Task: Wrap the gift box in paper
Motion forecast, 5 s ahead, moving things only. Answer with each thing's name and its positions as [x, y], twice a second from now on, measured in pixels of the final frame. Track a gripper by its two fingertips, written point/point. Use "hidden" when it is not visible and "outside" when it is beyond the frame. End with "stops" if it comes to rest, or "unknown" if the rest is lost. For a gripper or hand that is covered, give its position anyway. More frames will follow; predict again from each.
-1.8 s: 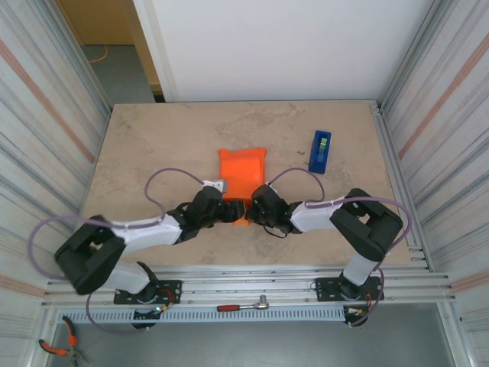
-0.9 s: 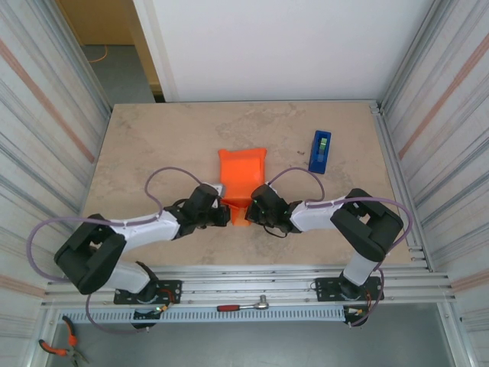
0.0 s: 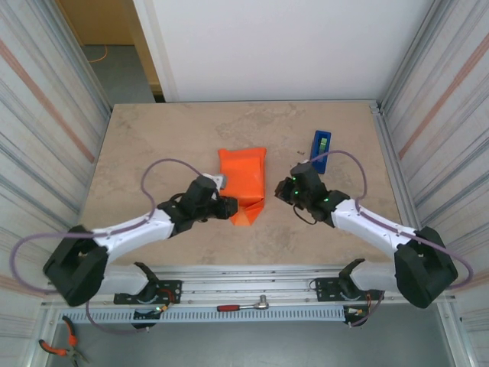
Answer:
robot's left gripper: [229, 203]/[236, 204] [212, 184]/[226, 182] [220, 197]/[231, 194] [211, 195]/[227, 193] [200, 196]/[223, 195] [190, 199]/[214, 197] [180, 209]/[205, 205] [178, 215]/[202, 209] [179, 218]/[203, 212] [190, 215]/[212, 212] [213, 201]/[221, 200]
robot's right gripper: [278, 188]/[279, 188] [281, 184]/[282, 184] [264, 183]/[264, 183] [268, 174]/[268, 174] [260, 182]/[260, 183] [259, 189]/[259, 189] [243, 218]/[244, 218] [235, 216]/[236, 216] [238, 208]/[238, 208] [238, 205]/[239, 205] [256, 205]/[256, 205]

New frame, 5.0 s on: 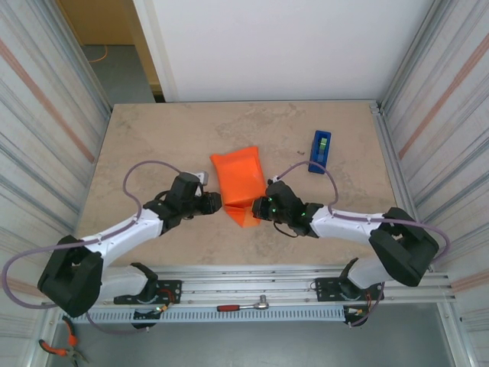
robot's left gripper: [212, 200]/[220, 200] [214, 203]/[224, 203] [210, 201]/[225, 201] [203, 197]/[223, 197] [199, 201]/[222, 201] [197, 204]/[220, 203] [195, 205]/[219, 204] [188, 208]/[212, 206] stops
robot's right gripper: [254, 205]/[255, 205] [265, 206]/[265, 206] [264, 209]/[264, 209] [261, 215]/[261, 215] [257, 217]/[258, 217] [257, 220]/[258, 220] [262, 212]/[266, 213] [260, 213]/[270, 215] [254, 217]/[273, 220] [253, 220]/[261, 221] [253, 219]/[260, 221]

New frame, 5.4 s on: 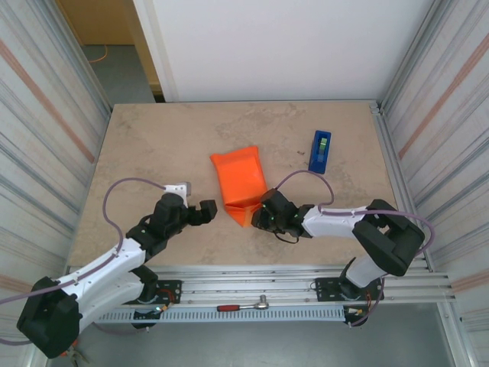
robot's left gripper: [190, 204]/[213, 203] [192, 205]/[215, 204] [193, 205]/[215, 204] [192, 205]/[215, 204] [194, 208]/[216, 205] [206, 216]/[225, 216] [234, 236]/[239, 237] [237, 230]/[247, 233] [214, 213]/[236, 217] [206, 216]/[230, 219] [206, 217]/[229, 220]

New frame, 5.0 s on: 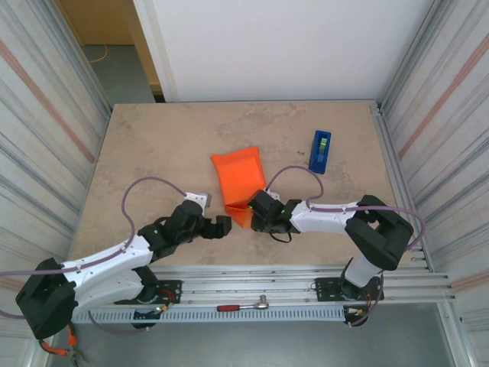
gift box in orange wrapping paper: [240, 183] [240, 183] [240, 183] [240, 182] [240, 180] [240, 178] [241, 177] [241, 176] [241, 175] [239, 173] [237, 170]
robot's left gripper: [206, 217]/[229, 220] [206, 217]/[229, 220] [206, 217]/[229, 220] [216, 223]/[229, 227] [230, 235]/[236, 238] [243, 225]/[248, 228] [242, 215]/[248, 217] [240, 209]/[246, 210] [238, 204]/[245, 205] [221, 184]/[239, 192] [227, 180]/[240, 199]
robot's right gripper: [256, 222]/[262, 222] [255, 221]/[260, 221] [258, 221]/[258, 221] [260, 214]/[260, 215] [258, 209]/[259, 210] [257, 208]/[258, 208] [265, 204]/[271, 206] [261, 218]/[261, 218] [254, 209]/[255, 209] [254, 200]/[254, 200] [255, 195]/[256, 195]

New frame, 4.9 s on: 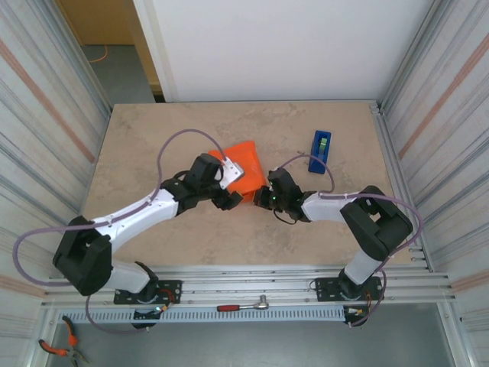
robot's right gripper: [255, 196]/[256, 196] [255, 194]/[255, 194] [254, 193]/[254, 193] [254, 192]/[255, 193] [294, 167]/[300, 171] [327, 148]/[332, 156] [323, 149]/[326, 155] [322, 150]/[324, 155] [322, 153]/[322, 153] [324, 146]/[324, 146] [320, 156]/[320, 156]

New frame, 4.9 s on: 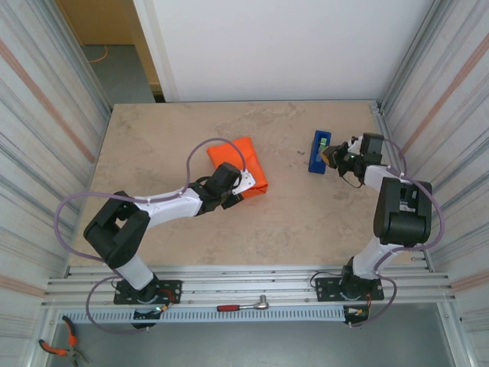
piece of clear tape: [319, 158] [318, 167] [316, 169] [316, 168] [316, 169] [313, 182] [286, 179] [265, 193] [254, 198] [252, 197] [250, 195]
robot's right gripper: [321, 152]/[321, 153] [320, 162]/[320, 162] [319, 165]/[319, 165] [318, 164]/[318, 165] [318, 165]/[318, 166] [315, 177]/[315, 178] [292, 172]/[292, 172] [264, 195]/[265, 195] [254, 196]/[254, 196] [251, 194]/[251, 194] [249, 191]/[249, 191]

